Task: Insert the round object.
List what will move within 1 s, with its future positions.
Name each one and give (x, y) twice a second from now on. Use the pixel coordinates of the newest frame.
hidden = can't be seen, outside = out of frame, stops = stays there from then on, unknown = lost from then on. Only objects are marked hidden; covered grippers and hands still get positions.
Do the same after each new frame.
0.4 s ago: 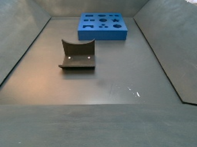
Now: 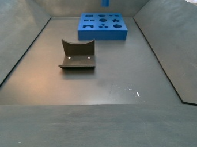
blue round peg: (105, 3) (103, 8) (103, 11)

